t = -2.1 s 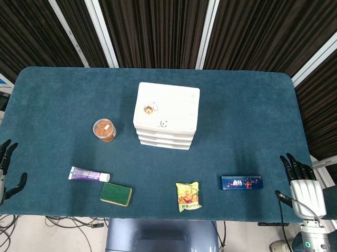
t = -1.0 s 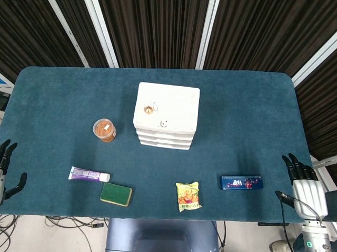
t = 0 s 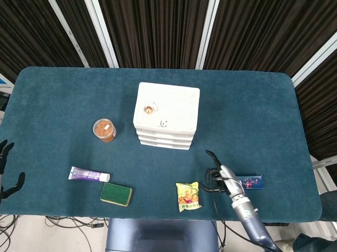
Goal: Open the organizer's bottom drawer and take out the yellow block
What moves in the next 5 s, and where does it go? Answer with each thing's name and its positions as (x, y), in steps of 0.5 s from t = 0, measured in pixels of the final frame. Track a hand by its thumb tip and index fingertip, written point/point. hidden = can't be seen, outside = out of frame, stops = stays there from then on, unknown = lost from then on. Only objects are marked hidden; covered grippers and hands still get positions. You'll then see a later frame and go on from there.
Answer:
clear plastic drawer: (165, 138) (165, 138) (165, 138) (165, 138) (165, 138) (165, 138) (165, 138) (164, 138) (163, 139) (161, 140) (159, 143)
right robot hand: (202, 185)/(207, 178) (178, 177)/(182, 177) (166, 169)/(169, 173) (159, 166)/(162, 172) (156, 164)/(160, 169) (153, 163)/(157, 169) (152, 163)/(156, 169) (151, 163)/(155, 169) (150, 165)/(154, 171) (149, 169)/(154, 175) (148, 173)/(153, 179)

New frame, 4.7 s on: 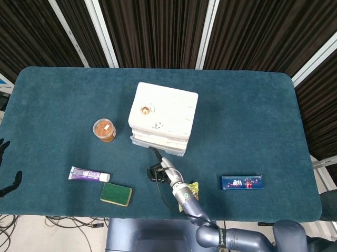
clear plastic drawer: (161, 141) (159, 145) (157, 148) (156, 149) (156, 149) (156, 149) (156, 149) (156, 150) stops
right robot hand: (148, 170)/(153, 176) (147, 176)/(152, 181) (146, 180)/(151, 185) (146, 183)/(151, 188) (147, 182)/(152, 186) (149, 179)/(153, 183) (149, 178)/(153, 181) (148, 177)/(152, 179) (146, 179)/(150, 179) (146, 179)/(149, 179) (146, 175)/(150, 175)

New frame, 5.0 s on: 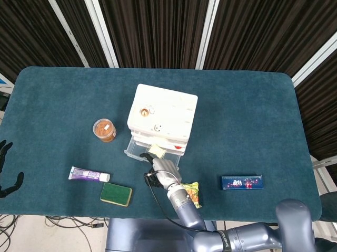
small yellow wrapped block: (157, 151) (157, 152) (157, 153) (157, 155) (157, 157) stops
right robot hand: (146, 175)/(150, 175) (147, 177)/(150, 175) (148, 179)/(148, 171) (150, 181)/(143, 164) (150, 183)/(143, 166) (152, 179)/(145, 162) (156, 169)/(153, 152) (158, 159)/(159, 144) (155, 161)/(157, 148) (155, 161)/(156, 151) (154, 161)/(155, 152)

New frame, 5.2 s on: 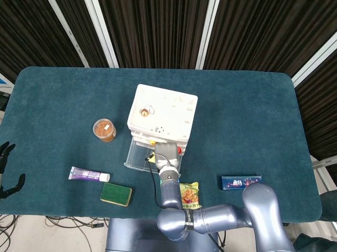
small yellow wrapped block: (156, 159) (156, 159) (156, 160) (156, 161) (155, 161) (155, 160) (157, 161) (191, 161) (213, 161) (215, 156) (215, 158)
right robot hand: (154, 161)/(155, 152) (154, 162)/(155, 153) (154, 163)/(155, 155) (154, 163)/(155, 157) (154, 163)/(155, 156) (155, 163)/(154, 155) (157, 164)/(157, 155) (192, 164)/(191, 155) (213, 164)/(213, 156) (216, 160)/(216, 150) (218, 161)/(219, 146)

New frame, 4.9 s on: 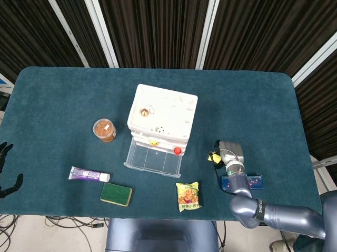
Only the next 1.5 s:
right robot hand: (215, 163)/(216, 149) (230, 156)/(231, 134) (252, 173)/(253, 143) (265, 183)/(266, 148)

